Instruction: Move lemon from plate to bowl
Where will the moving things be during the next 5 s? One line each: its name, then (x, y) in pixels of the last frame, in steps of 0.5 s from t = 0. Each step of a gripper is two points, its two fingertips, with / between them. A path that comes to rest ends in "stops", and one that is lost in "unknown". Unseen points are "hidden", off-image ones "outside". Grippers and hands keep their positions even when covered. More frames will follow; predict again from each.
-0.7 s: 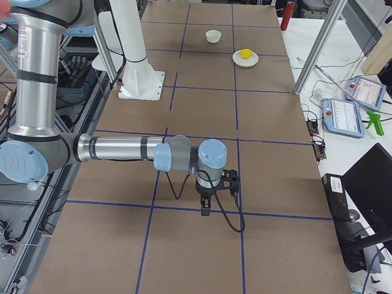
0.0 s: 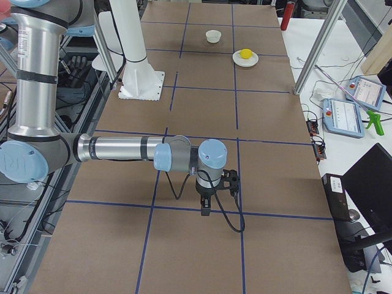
yellow lemon: (246, 54) (246, 54) (246, 54) (246, 54) (246, 54) (246, 53) (247, 48) (248, 42) (243, 33) (228, 17) (221, 19)
right gripper: outside outside outside (245, 38)/(245, 34) (248, 50)/(248, 45) (247, 55)/(247, 51) (248, 50)/(248, 47) (248, 46)/(248, 42) (242, 37)/(242, 34) (227, 22)/(227, 18) (220, 23)/(220, 20)

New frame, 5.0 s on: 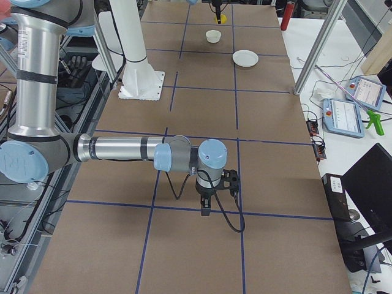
yellow lemon: (221, 19) (218, 27) (215, 32) (213, 35) stops
right gripper: (219, 23)/(219, 20) (217, 30)/(217, 27) (214, 34)/(214, 31) (212, 34)/(212, 31) (212, 28)/(212, 24) (215, 12)/(215, 8) outside outside outside outside outside

